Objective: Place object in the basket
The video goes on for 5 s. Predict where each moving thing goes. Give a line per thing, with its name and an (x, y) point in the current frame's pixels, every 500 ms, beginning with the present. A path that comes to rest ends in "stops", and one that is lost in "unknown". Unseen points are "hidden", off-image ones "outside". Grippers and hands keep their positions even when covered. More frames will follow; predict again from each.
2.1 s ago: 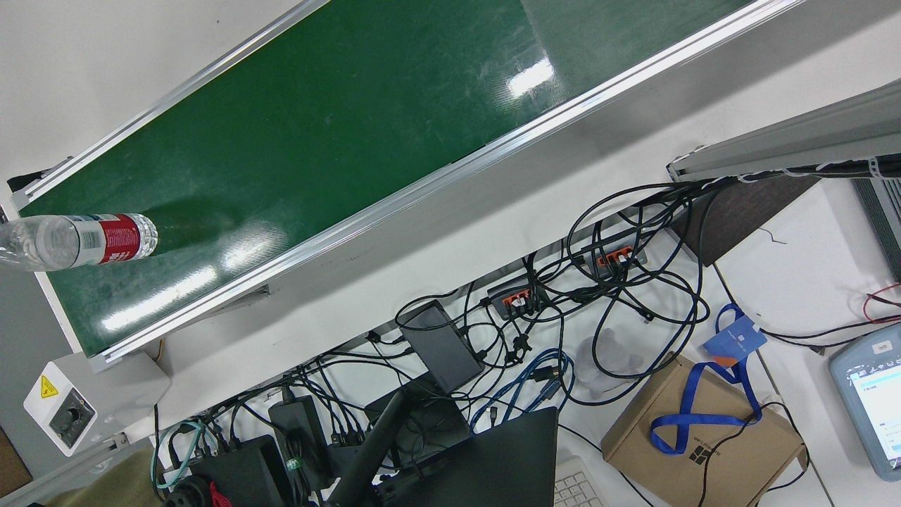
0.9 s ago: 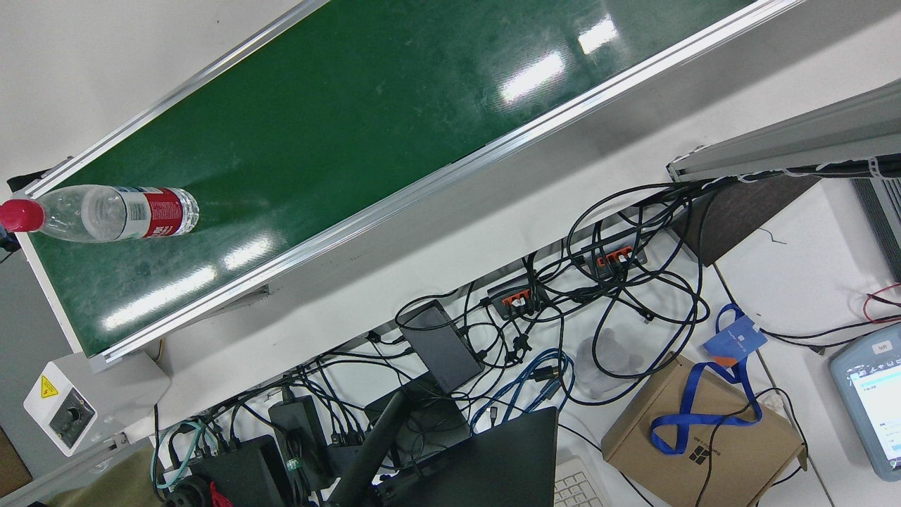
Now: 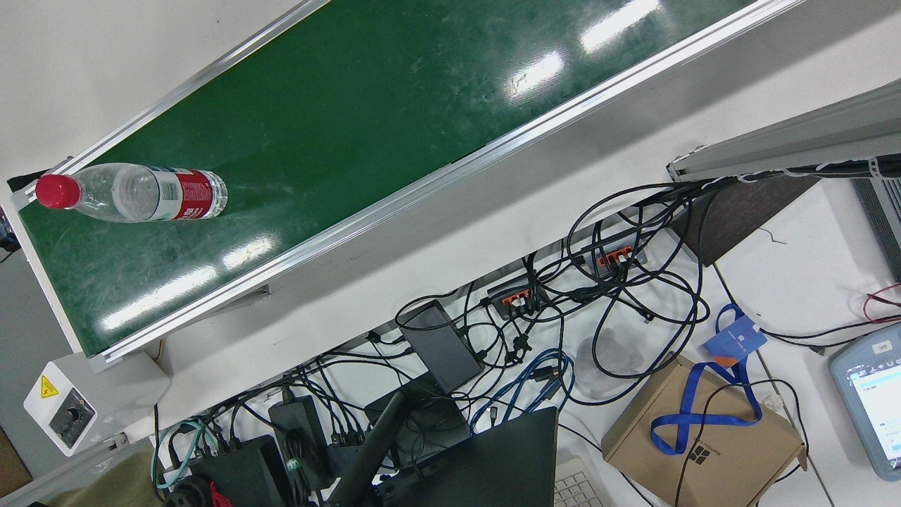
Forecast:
clear water bottle with red cap: (138, 193) (162, 178) (186, 162) (210, 147) (234, 132) (260, 116) (285, 99) (310, 83) (335, 68) (360, 52) (385, 38)

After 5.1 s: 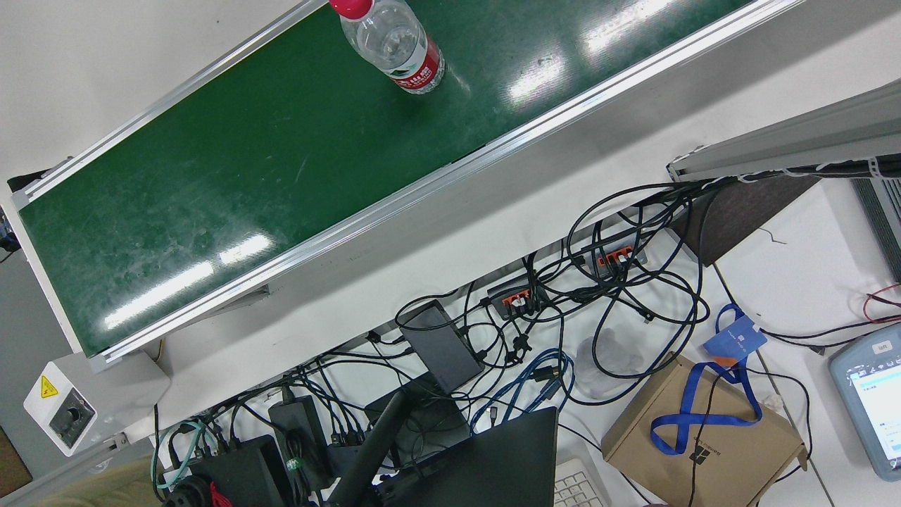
clear water bottle with red cap: (390, 35) (421, 23) (451, 10) (481, 4) (509, 4) (536, 4) hidden hidden hidden hidden hidden

